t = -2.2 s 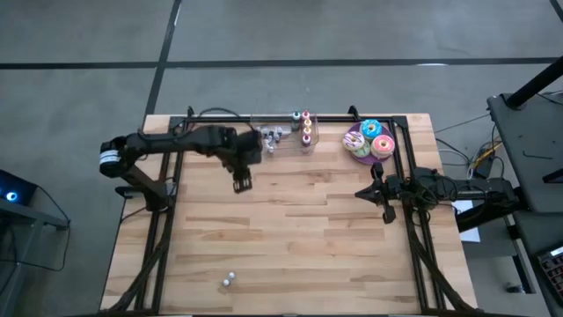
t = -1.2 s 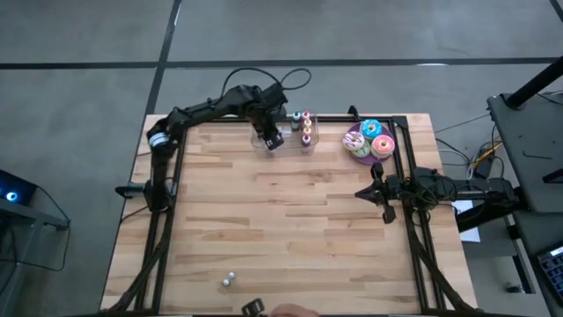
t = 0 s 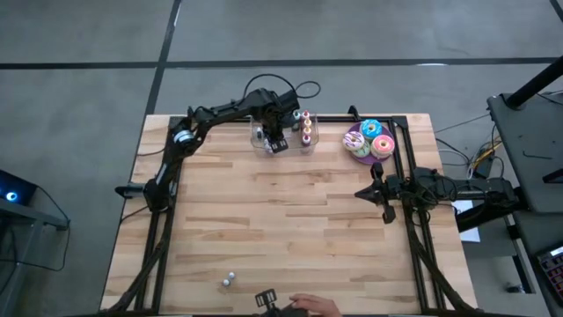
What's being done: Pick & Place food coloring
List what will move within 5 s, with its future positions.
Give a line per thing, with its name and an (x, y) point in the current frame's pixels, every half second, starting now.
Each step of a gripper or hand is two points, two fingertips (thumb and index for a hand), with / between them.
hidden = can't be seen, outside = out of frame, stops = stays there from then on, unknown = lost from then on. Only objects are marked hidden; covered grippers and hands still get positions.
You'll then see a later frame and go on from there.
robot's left gripper: (276, 136)/(277, 138) (276, 141)/(276, 142) (276, 143)/(277, 144) (276, 141)/(277, 144) (275, 139)/(276, 143) (281, 129)/(282, 133) (284, 139)/(285, 143) (286, 159)/(287, 163) (268, 184)/(268, 188) (241, 214)/(241, 218) (233, 239)/(234, 244)

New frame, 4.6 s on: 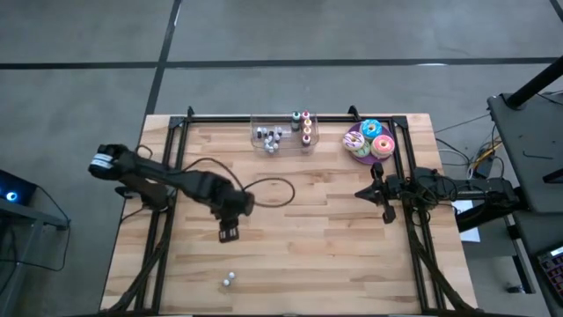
robot's left gripper: (237, 219)/(237, 224) (233, 245)/(234, 249) (230, 265)/(233, 269) (234, 271)/(236, 275) (232, 273)/(234, 277) (232, 272)/(235, 276) (233, 274)/(236, 278) (232, 276)/(234, 281) (232, 278)/(233, 280) (232, 276)/(233, 277) (235, 254)/(235, 256)

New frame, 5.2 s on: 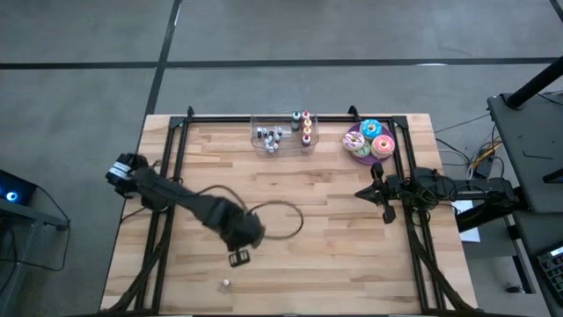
human hand: outside outside outside outside (267, 315)/(244, 311) (274, 315)/(254, 299) (276, 311)/(263, 290) (281, 307)/(270, 287) stops
robot's left gripper: (242, 242)/(242, 244) (255, 207)/(256, 209) (264, 172)/(265, 173) (259, 141)/(260, 143) (259, 128)/(261, 129) (263, 126)/(264, 127) (259, 131)/(260, 132) (259, 133)/(260, 135) (261, 136)/(261, 137) stops

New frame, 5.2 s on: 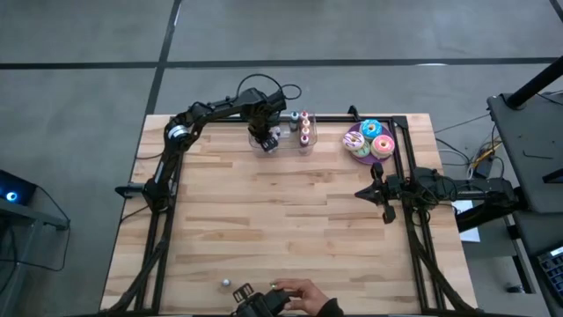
robot's left gripper: (261, 138)/(262, 140) (261, 138)/(262, 140) (260, 138)/(262, 140) (259, 138)/(262, 141) (259, 129)/(261, 132) (264, 136)/(266, 140) (268, 152)/(269, 157) (259, 178)/(259, 183) (239, 220)/(237, 225) (232, 257)/(229, 263) (217, 278)/(210, 288)

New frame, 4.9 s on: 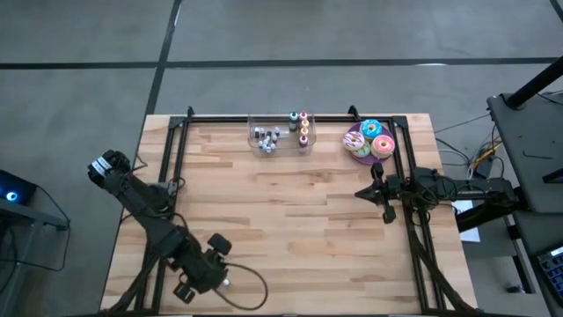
robot's left gripper: (220, 275)/(212, 285) (218, 290)/(210, 300) (226, 288)/(219, 298) (230, 277)/(224, 286) (232, 281)/(226, 291) (232, 282)/(226, 291) (231, 284)/(226, 291) (234, 284)/(231, 288) (236, 277)/(234, 280) (249, 240)/(248, 243) (266, 197)/(266, 200)

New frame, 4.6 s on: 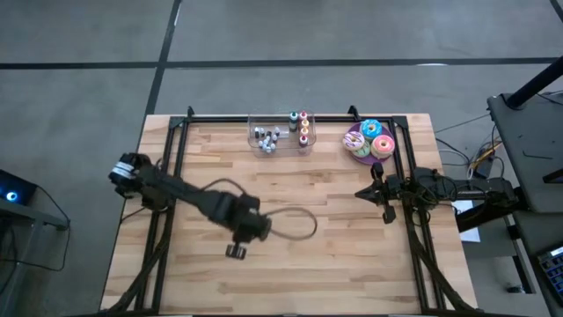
human hand: outside outside outside outside (290, 315)/(270, 309) (308, 315)/(289, 303) (311, 315)/(293, 299) stops
robot's left gripper: (253, 232)/(252, 235) (267, 187)/(267, 190) (266, 144)/(267, 146) (265, 129)/(266, 131) (282, 123)/(283, 125) (288, 128)/(289, 130) (286, 136)/(287, 138) stops

